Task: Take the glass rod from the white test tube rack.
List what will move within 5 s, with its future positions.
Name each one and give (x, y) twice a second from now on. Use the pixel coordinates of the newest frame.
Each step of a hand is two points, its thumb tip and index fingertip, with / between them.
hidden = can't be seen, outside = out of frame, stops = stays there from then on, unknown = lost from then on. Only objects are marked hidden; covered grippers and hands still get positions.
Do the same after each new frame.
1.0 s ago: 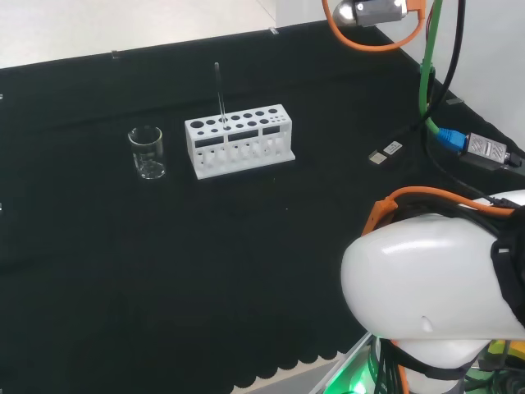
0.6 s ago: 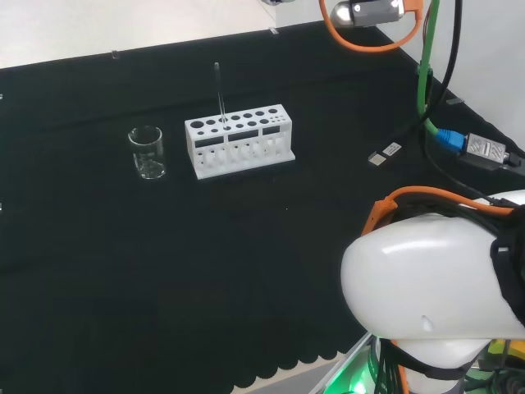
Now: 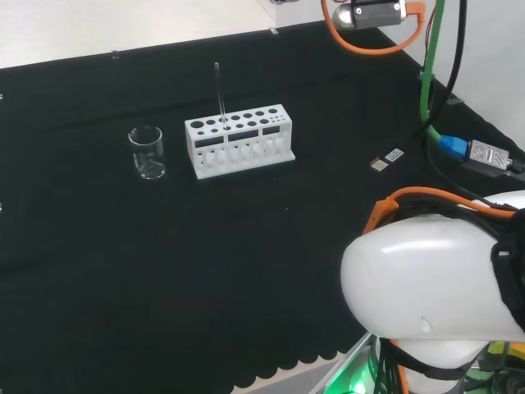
robot hand: (275, 1)/(269, 0) (269, 3)/(264, 0) outside outside outside outside (211, 7)/(212, 0) (204, 16)/(205, 1) (202, 32)/(203, 3) (204, 48)/(204, 22) (206, 65)/(206, 40)

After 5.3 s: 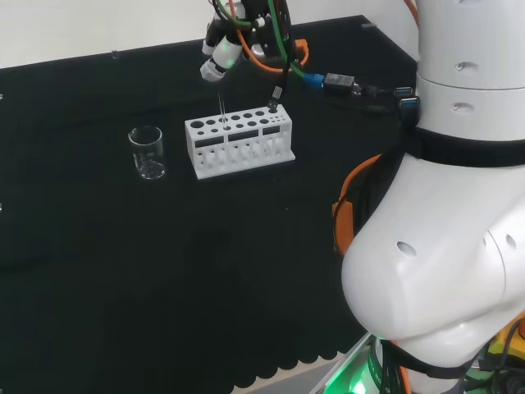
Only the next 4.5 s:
clear glass rod: (221, 108) (221, 108) (221, 108) (222, 107) (222, 106) (221, 89) (215, 76) (212, 74) (208, 71) (201, 69)
robot hand: (208, 75)/(208, 51) (209, 80)/(208, 63) (211, 86)/(209, 75) (214, 84)/(211, 76) (217, 81)/(212, 77) (220, 62)/(212, 64) (218, 49)/(211, 52) (215, 47)/(208, 49) (211, 45)/(205, 46) (208, 43)/(200, 44)

